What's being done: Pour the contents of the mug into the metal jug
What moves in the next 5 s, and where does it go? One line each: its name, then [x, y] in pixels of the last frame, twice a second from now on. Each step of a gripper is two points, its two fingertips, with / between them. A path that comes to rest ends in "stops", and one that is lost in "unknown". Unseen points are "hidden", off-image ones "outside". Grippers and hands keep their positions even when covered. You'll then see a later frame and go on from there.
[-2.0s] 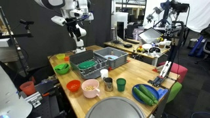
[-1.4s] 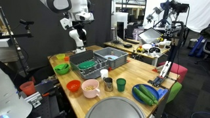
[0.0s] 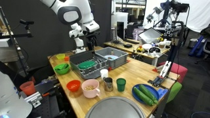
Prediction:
gripper: [94, 53]/[96, 46] [94, 66]/[101, 60] [94, 67]/[101, 61] [93, 68]/[101, 62] [92, 74]/[102, 70] [91, 74]/[101, 71] [93, 73]/[103, 71] [95, 75]/[105, 74] [97, 77]/[106, 76] [99, 77]/[107, 77] [102, 77]/[105, 77]

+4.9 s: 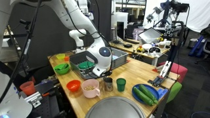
white mug: [104, 74] [105, 73] [107, 72] [108, 69] [109, 67] [108, 70] [107, 70] [110, 71] [118, 83] [126, 92] [130, 95]
gripper: [101, 77]/[106, 77] [103, 77]/[104, 77] [105, 75]/[106, 75] [109, 72]/[110, 72] [108, 69]/[109, 69] [107, 71]/[108, 71] [106, 72]/[107, 72] [107, 73]/[108, 72] [116, 82]/[117, 82] [127, 95]/[128, 95] [129, 95]/[130, 95]

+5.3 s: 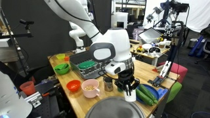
white mug: [130, 95] [133, 91] [134, 82] [130, 82] [125, 80] [126, 80] [127, 81] [125, 77] [124, 77] [124, 76] [125, 75]
gripper: [129, 95]/[130, 94] [134, 90]/[135, 90] [135, 80]/[137, 79] [131, 78]/[132, 78] [126, 77]/[127, 76] [126, 77]/[127, 76] [128, 76]/[129, 75] [124, 72]/[125, 72] [122, 72]/[123, 71] [123, 71]/[124, 71] [124, 69]/[125, 69]

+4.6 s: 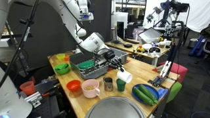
white mug: [125, 76] [126, 75] [127, 75] [128, 75] [129, 74] [129, 74] [129, 73] [129, 73] [129, 72] [129, 72] [131, 68]
gripper: [123, 71]/[124, 70] [124, 70]/[125, 69] [125, 71]/[126, 70] [126, 69]/[126, 69] [127, 69]/[128, 68] [127, 68]/[127, 67] [127, 67]/[128, 66] [127, 67]/[127, 67] [126, 67]/[127, 67] [126, 67]/[127, 66] [128, 62]/[129, 62]

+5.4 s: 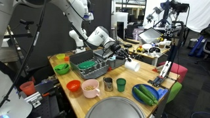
white mug: [132, 65] [129, 65] [118, 68] [110, 68] [109, 66] [113, 65] [113, 68] [113, 72] stops
gripper: [131, 61]/[132, 60] [129, 62]/[130, 61] [119, 67]/[120, 66] [110, 67]/[111, 67] [110, 67]/[111, 67] [114, 65]/[115, 65] [116, 70]/[117, 69] [115, 73]/[116, 72] [112, 74]/[116, 72] [115, 72]/[122, 68] [116, 68]/[124, 63]

